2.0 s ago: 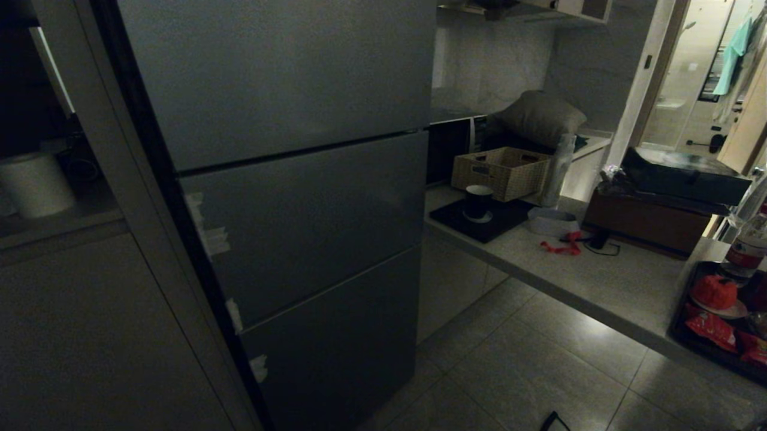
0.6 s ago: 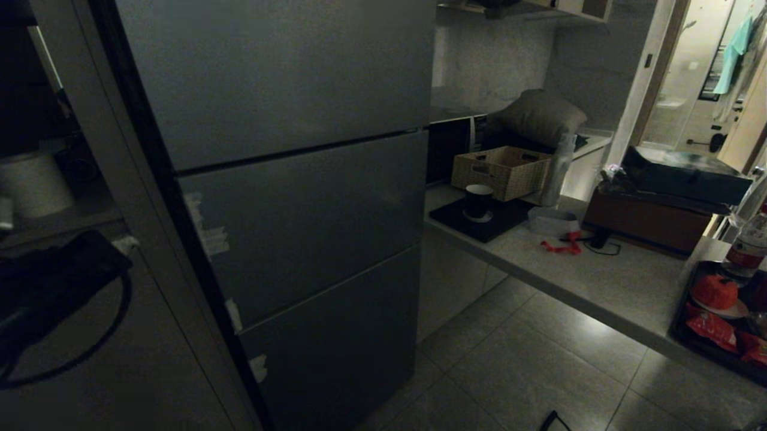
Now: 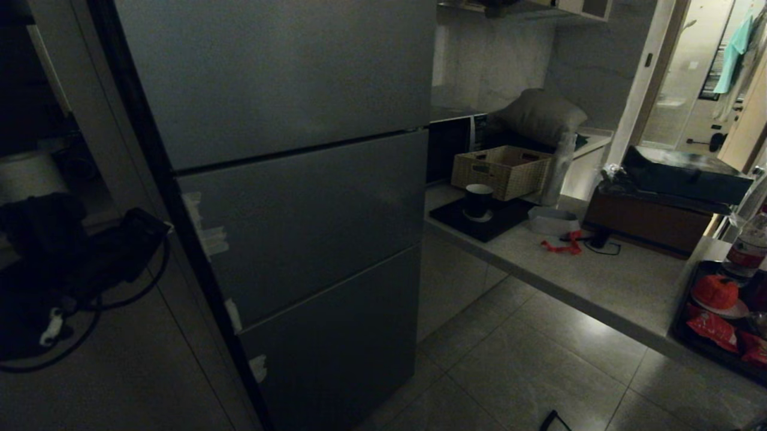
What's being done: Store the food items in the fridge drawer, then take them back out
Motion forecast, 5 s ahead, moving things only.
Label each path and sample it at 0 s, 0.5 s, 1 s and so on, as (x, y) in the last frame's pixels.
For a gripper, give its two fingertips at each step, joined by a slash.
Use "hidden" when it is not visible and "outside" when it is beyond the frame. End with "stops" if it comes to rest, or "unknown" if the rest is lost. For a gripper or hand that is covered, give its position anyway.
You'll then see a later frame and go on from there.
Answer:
grey middle fridge door: (318, 219) (318, 219) (318, 219) (322, 222) (332, 234) (399, 262) (493, 251) (532, 237) (538, 234) (534, 237) (530, 239)
left gripper: (173, 225)/(170, 230) (185, 221)/(182, 227) (190, 219)/(187, 224) (200, 230)/(197, 236) (227, 254)/(224, 261) (200, 266)/(202, 274) (171, 322)/(175, 330) (131, 359)/(136, 368) outside outside outside

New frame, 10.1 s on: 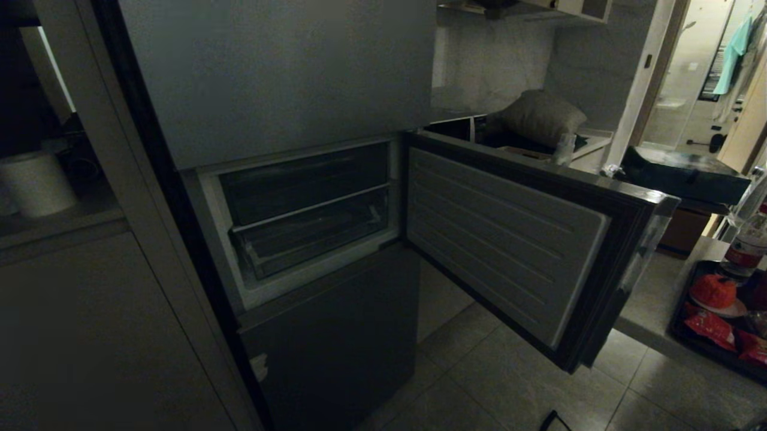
grey middle fridge door: (530, 239) (530, 239) (589, 254) (674, 275) (722, 275) (737, 277) (739, 275) (741, 261) (744, 245) stops
clear plastic fridge drawer: (313, 233) (313, 233) (366, 230) (448, 227) (549, 240) (581, 245) (585, 242) (590, 228) (597, 213) stops

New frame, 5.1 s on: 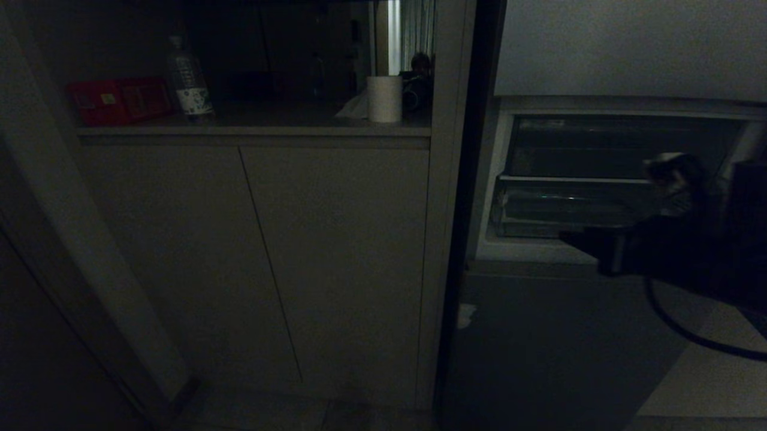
right gripper: (558, 237)/(561, 233) (475, 221)/(479, 217) (478, 216)/(481, 213) (491, 211)/(495, 208) (492, 208)/(496, 204) (496, 206)/(499, 203) (494, 203)/(498, 200) (494, 201)/(497, 197) (498, 201)/(501, 197) (496, 204)/(500, 200) (503, 211)/(506, 207)

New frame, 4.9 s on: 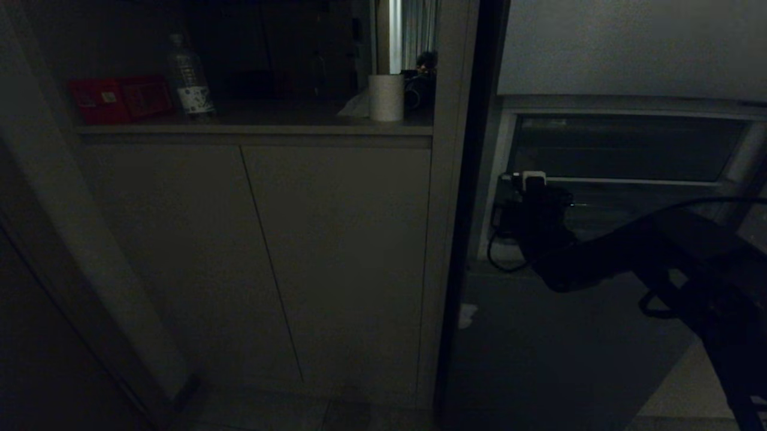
clear plastic fridge drawer: (598, 211) (605, 220) (608, 226) (609, 226) (609, 226) (609, 226) (611, 229) (625, 249) (634, 261) stops
right gripper: (499, 207)/(502, 204) (514, 222)/(518, 218) (539, 245)/(543, 241) (548, 227)/(552, 224) (555, 203)/(558, 201) (558, 189)/(562, 186) (555, 210)/(558, 208) (570, 226)/(574, 224) (586, 225)/(589, 222) (626, 215)/(629, 212) outside

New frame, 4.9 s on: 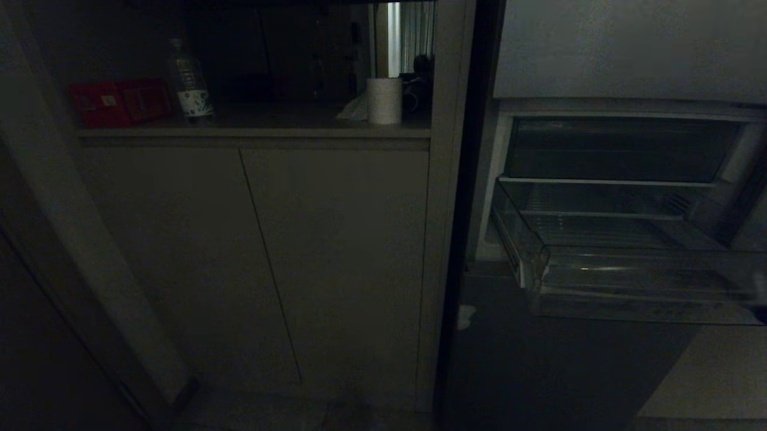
grey middle fridge door: (745, 243) (745, 243) (745, 243) (721, 230) (693, 215) (611, 203) (511, 193) (437, 185) (424, 184) stops
clear plastic fridge drawer: (634, 261) (634, 261) (634, 261) (578, 250) (512, 237) (418, 239) (313, 246) (236, 252) (223, 256) stops

